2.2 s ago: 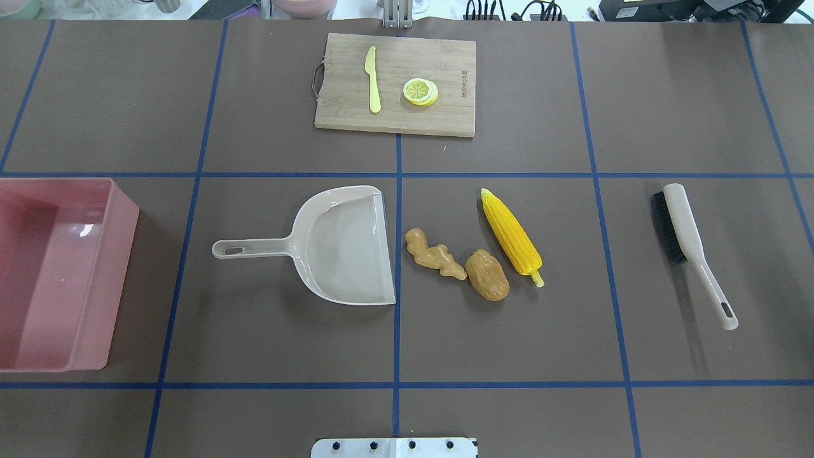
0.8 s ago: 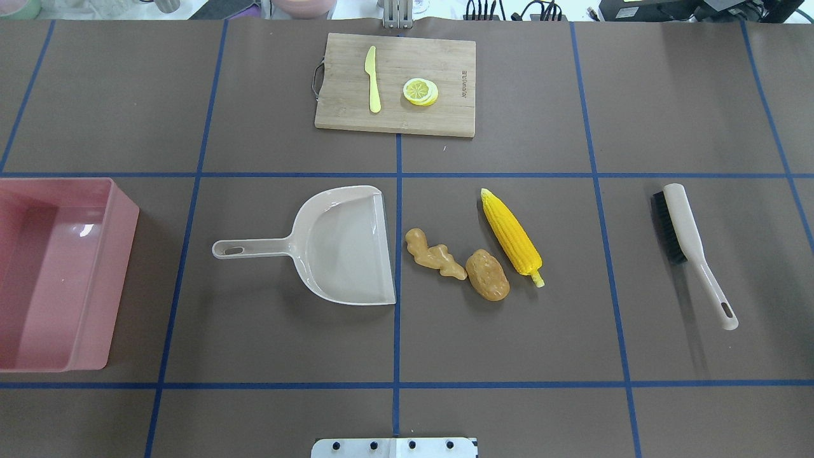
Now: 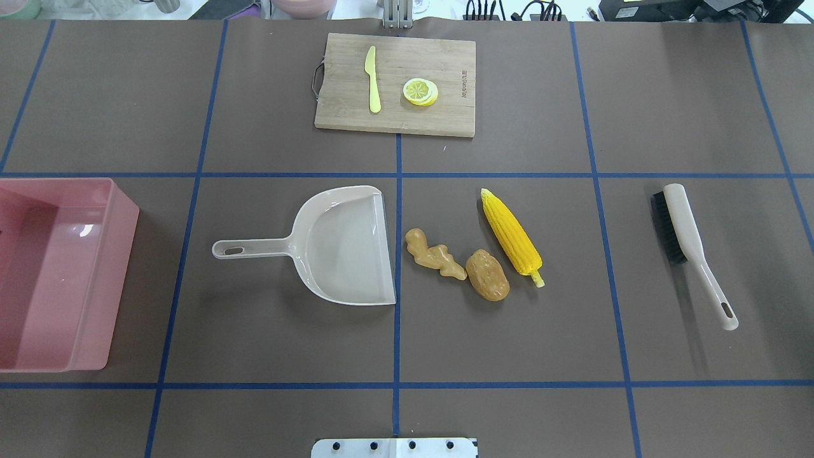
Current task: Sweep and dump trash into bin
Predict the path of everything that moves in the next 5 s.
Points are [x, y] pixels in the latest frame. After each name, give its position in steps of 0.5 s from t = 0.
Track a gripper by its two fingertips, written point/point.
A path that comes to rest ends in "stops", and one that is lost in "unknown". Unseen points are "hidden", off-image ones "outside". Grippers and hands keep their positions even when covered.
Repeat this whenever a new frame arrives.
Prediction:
white brush with black bristles: [688, 246] [688, 246] [688, 246] [688, 246] [688, 246] [688, 246] [688, 246] [689, 245] [685, 242] [659, 239] [619, 235]
robot's left gripper: outside [127, 223]/[144, 270] [187, 229]/[191, 282] [215, 217]/[216, 271] [216, 214]/[218, 266] [232, 206]/[236, 254] [239, 210]/[242, 257] [246, 220]/[247, 267] [246, 225]/[247, 272] [243, 217]/[245, 264] [246, 213]/[246, 260]
robot's right gripper: outside [762, 184]/[808, 181] [706, 228]/[753, 225] [687, 256]/[733, 252] [684, 277]/[730, 272] [684, 288]/[728, 286] [690, 292]/[712, 291] [700, 297]/[714, 296] [697, 290]/[711, 289] [670, 291]/[684, 289] [626, 284]/[641, 282]

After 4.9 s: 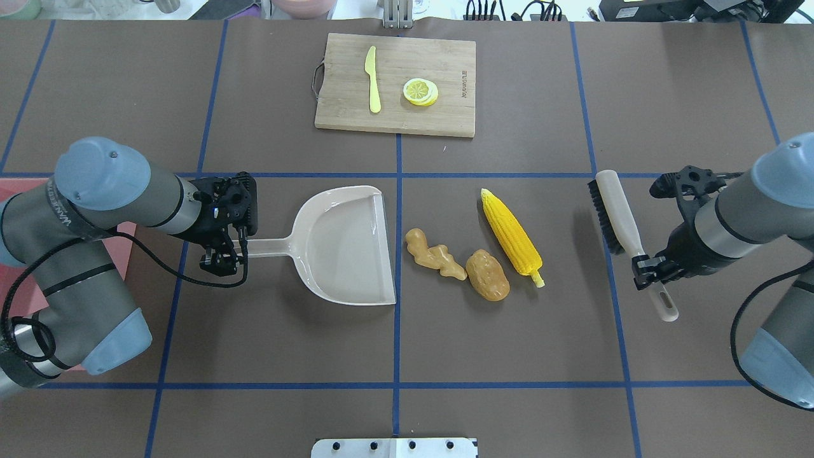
white brush with black bristles: [627, 235] [596, 233] [564, 237] [533, 243] [511, 258] [489, 266] [473, 279] [459, 282] [435, 273] [407, 257] [394, 231]
yellow corn cob: [511, 237] [511, 237] [510, 237] [502, 238] [482, 243] [458, 247] [442, 252] [430, 251] [408, 246] [382, 239] [366, 232]
ginger root: [434, 256] [434, 256] [434, 256] [434, 256] [428, 262] [419, 263] [409, 263] [400, 263] [384, 263] [349, 264] [332, 262]
brown potato: [487, 275] [487, 275] [487, 275] [485, 276] [465, 285] [446, 297] [428, 307] [420, 313] [410, 319] stops
robot's left gripper: [245, 214]/[245, 261] [250, 211]/[250, 258] [254, 210]/[253, 255] [259, 205]/[258, 250] [264, 201]/[263, 246] [252, 206]/[251, 252] [248, 208]/[247, 254] [248, 208]/[246, 253] [244, 209]/[243, 254] stops
robot's right gripper: [637, 285]/[652, 283] [604, 281]/[619, 278] [572, 285]/[587, 282] [540, 290]/[555, 287] [516, 304]/[531, 302] [493, 312]/[508, 309] [476, 331]/[492, 329] [459, 333]/[474, 332] [432, 321]/[447, 321] [397, 305]/[411, 306] [368, 280]/[383, 284]

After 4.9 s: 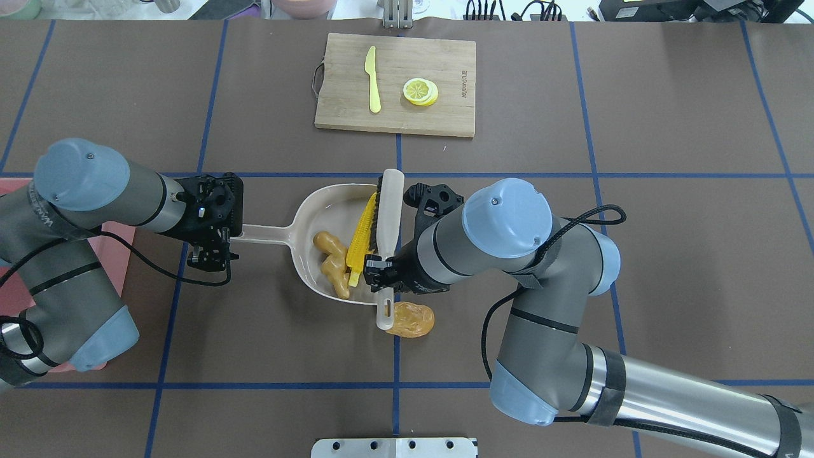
white brush with black bristles: [387, 240] [412, 207] [448, 217] [468, 263] [464, 318] [460, 354] [468, 357] [472, 348] [476, 339] [480, 342] [482, 346]
robot's left gripper: [239, 211]/[237, 256] [238, 211]/[236, 256] [238, 211]/[236, 256] [238, 211]/[237, 257] [239, 212]/[237, 257] [240, 211]/[238, 257] [240, 212]/[238, 256] [239, 213]/[237, 254] [242, 212]/[239, 253] [252, 198]/[249, 238] [260, 183]/[259, 222]
robot's right gripper: [374, 288]/[388, 291] [379, 257]/[393, 261] [439, 253]/[454, 259] [449, 302]/[464, 310] [433, 364]/[448, 373] [428, 402]/[443, 412] [439, 402]/[454, 410] [453, 387]/[470, 393] [462, 387]/[478, 391] [465, 385]/[482, 389] [469, 399]/[486, 403]

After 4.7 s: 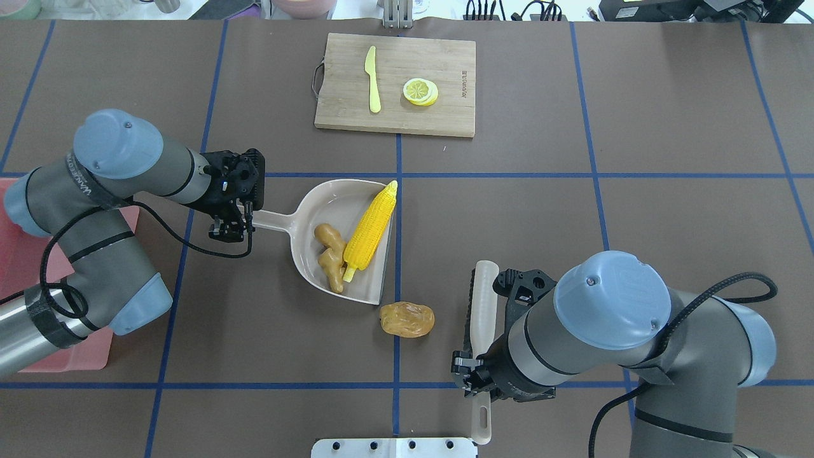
white brush with black bristles: [482, 343] [482, 349] [482, 356] [479, 370] [476, 383] [467, 385] [451, 377] [440, 351] [432, 308] [430, 315] [432, 351]
robot's left gripper: [256, 190]/[253, 230] [266, 177]/[264, 216] [265, 175]/[263, 214] [256, 180]/[254, 221] [248, 184]/[245, 225] stops
robot's right gripper: [468, 392]/[485, 396] [469, 400]/[487, 404] [468, 403]/[486, 408] [464, 423]/[482, 427] [459, 436]/[477, 441] [454, 438]/[471, 442] [434, 428]/[451, 433] [419, 406]/[435, 411] [413, 358]/[428, 363] [401, 323]/[416, 329] [407, 382]/[423, 390]

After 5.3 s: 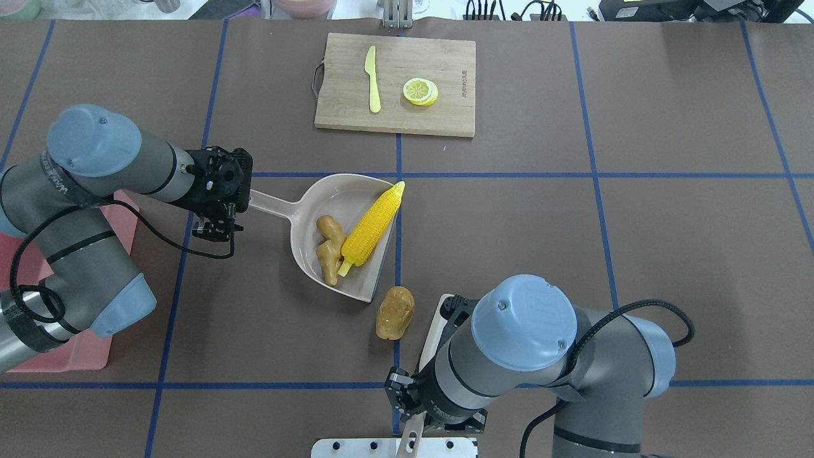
white brush with black bristles: [430, 373] [411, 361] [392, 340] [381, 293] [374, 250] [379, 228] [400, 223] [465, 216] [559, 195] [632, 193] [675, 195]
yellow corn cob: [371, 226] [371, 226] [370, 226] [362, 223] [356, 219] [356, 214] [356, 212] stops
ginger root: [329, 248] [329, 249] [328, 249] [320, 241] [314, 233] stops
brown potato: [394, 313] [390, 311] [382, 305] [361, 286] [343, 269] [342, 265] [343, 263] [343, 262] [343, 262] [343, 262] [350, 253]
robot's right gripper: [405, 415]/[421, 423] [392, 423]/[407, 430] [364, 383]/[379, 390] [356, 338]/[370, 345] [343, 290]/[357, 297] [346, 273]/[360, 279] [369, 269]/[383, 275] [442, 280]/[459, 285] [551, 242]/[568, 244] [644, 248]/[660, 246] [694, 251]/[709, 248]

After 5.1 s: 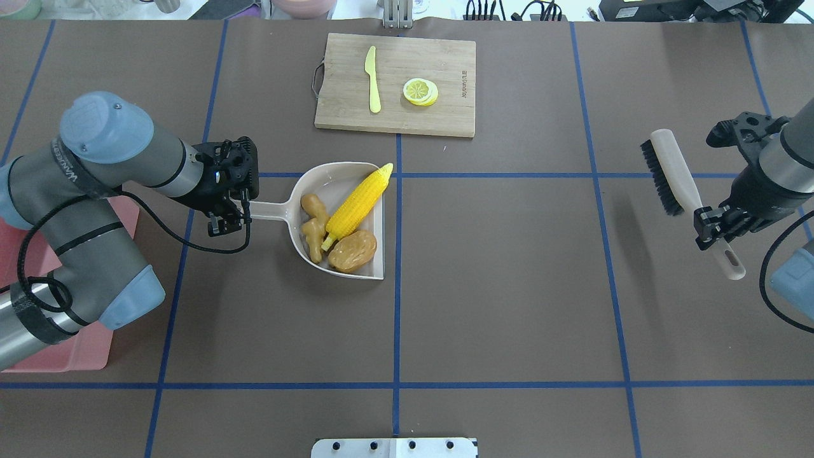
white brush with black bristles: [686, 195] [691, 198] [696, 202] [698, 209] [690, 217] [687, 223] [682, 228] [674, 232] [665, 235] stops
brown potato: [352, 251] [356, 244] [359, 237] stops
robot's left gripper: [249, 202]/[250, 222] [250, 202]/[251, 219] [252, 201]/[252, 219] [252, 201]/[253, 219] [253, 201]/[254, 218] [252, 202]/[253, 219] [250, 205]/[251, 222] [249, 207]/[251, 226] [246, 207]/[248, 232] [244, 210]/[248, 242] [243, 212]/[247, 244]
robot's right gripper: [698, 247]/[713, 244] [701, 239]/[716, 239] [704, 243]/[719, 243] [701, 256]/[716, 257] [695, 262]/[710, 263] [693, 269]/[707, 270] [691, 274]/[705, 275] [683, 273]/[714, 275] [677, 270]/[726, 272] stops

